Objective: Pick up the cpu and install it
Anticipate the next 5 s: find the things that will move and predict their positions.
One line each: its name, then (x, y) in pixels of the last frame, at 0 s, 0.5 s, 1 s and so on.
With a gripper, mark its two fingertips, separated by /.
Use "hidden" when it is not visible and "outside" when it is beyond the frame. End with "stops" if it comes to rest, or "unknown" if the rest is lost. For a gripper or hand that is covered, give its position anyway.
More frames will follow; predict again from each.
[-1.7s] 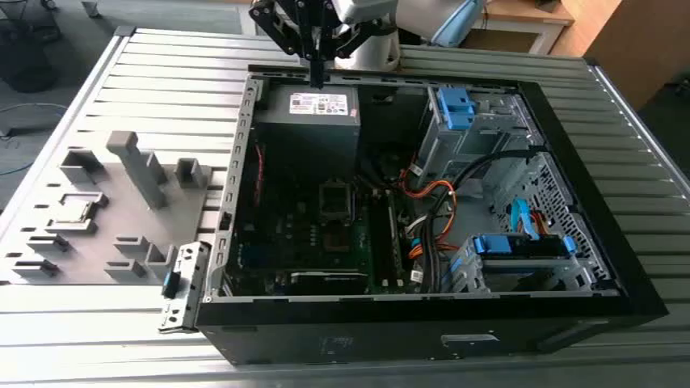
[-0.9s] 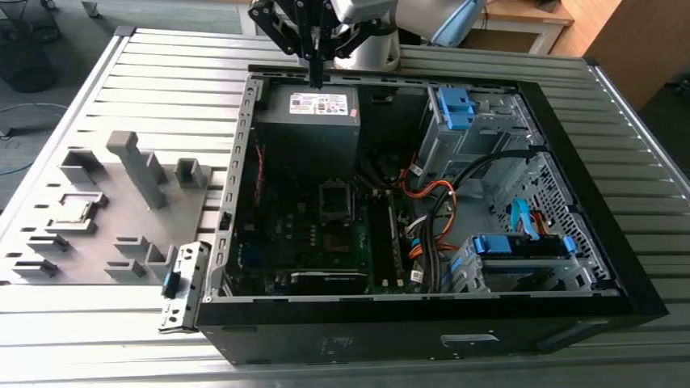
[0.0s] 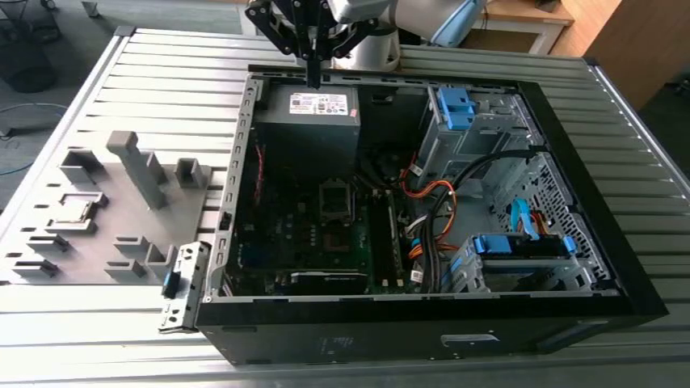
gripper: (316, 85)/(315, 85) (315, 85)/(315, 85) (313, 85)/(312, 85) (310, 85)/(309, 85) (306, 85)/(306, 85) (303, 85)/(303, 85) (300, 85)/(299, 85) (297, 85)/(296, 85) (293, 85)/(293, 85) (289, 85)/(288, 85) (285, 85)/(284, 85)

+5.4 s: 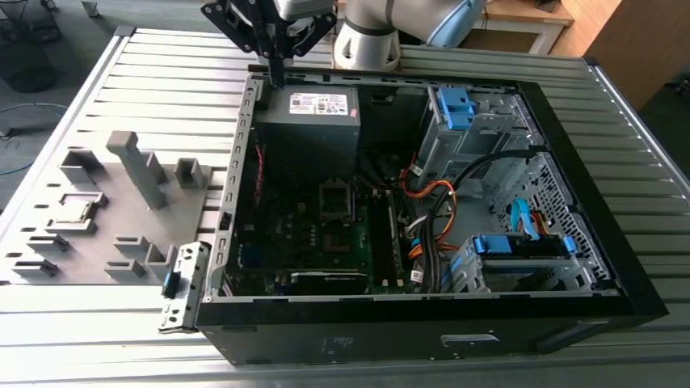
gripper: (281, 85)/(280, 84) (276, 84)/(276, 84) (272, 84)/(271, 84) (268, 84)/(268, 84) (264, 84)/(263, 84) (258, 84)/(257, 84) (251, 85)/(251, 85) (244, 85)/(244, 85) (236, 85)/(236, 85) (228, 85)/(227, 85) (218, 85)/(218, 85)

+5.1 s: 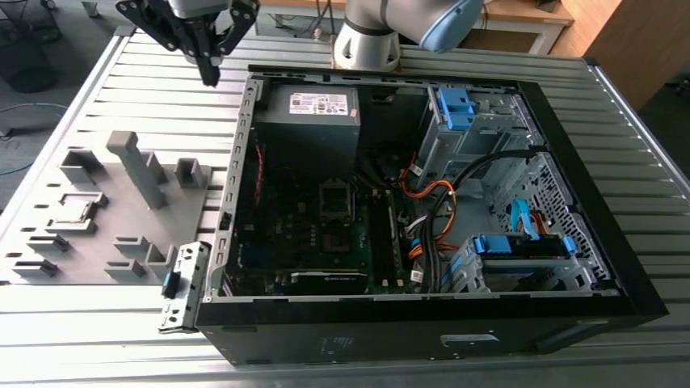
gripper: (216, 85)/(216, 85) (207, 85)/(206, 85) (196, 86)/(195, 86) (186, 86)/(185, 86) (176, 86)/(175, 86) (165, 87)/(165, 87) (154, 87)/(153, 87) (141, 87)/(140, 87) (128, 88)/(128, 88) (116, 88)/(116, 88) (106, 88)/(105, 88)

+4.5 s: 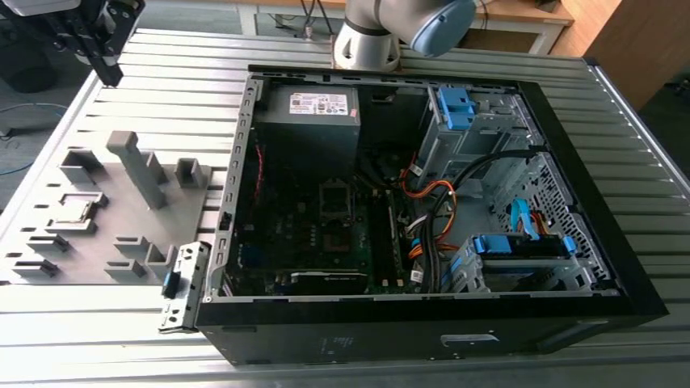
gripper: (116, 88)/(116, 88) (106, 88)/(105, 88) (96, 89)/(96, 89) (94, 90)/(93, 90) (94, 90)/(93, 90) (95, 94)/(95, 94) (93, 97)/(92, 97) (89, 101)/(89, 101) (87, 107)/(87, 107) (85, 114)/(84, 114) (83, 121)/(82, 121)

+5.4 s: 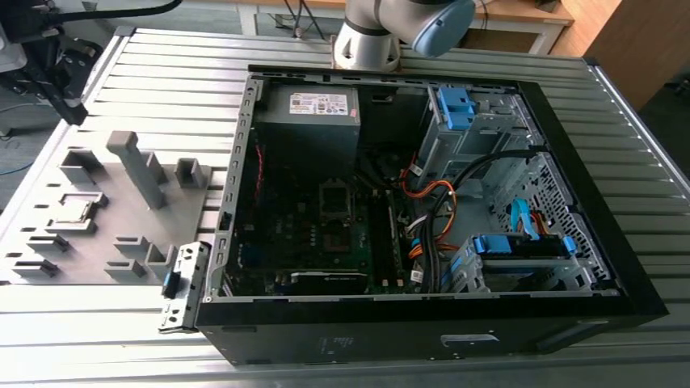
gripper: (82, 128)/(81, 128) (82, 135)/(81, 135) (82, 143)/(82, 143) (84, 151)/(83, 151) (86, 156)/(85, 156) (86, 160)/(86, 160) stops

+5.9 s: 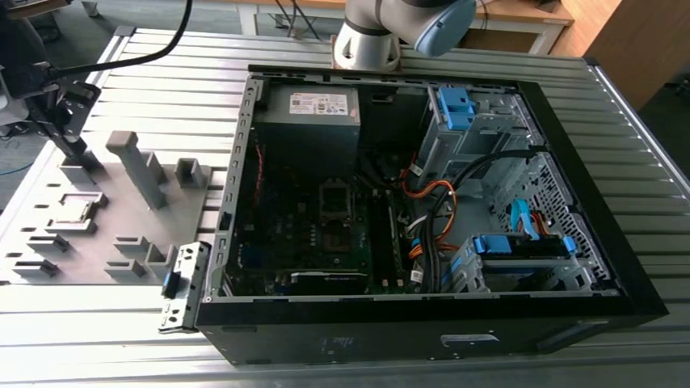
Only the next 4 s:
gripper: (82, 161)/(81, 161) (82, 161)/(81, 161) (82, 160)/(81, 160) (88, 161)/(75, 160) (82, 163)/(69, 163) (72, 167)/(60, 167) (67, 172)/(55, 172) (64, 177)/(52, 177) (63, 182)/(52, 181)

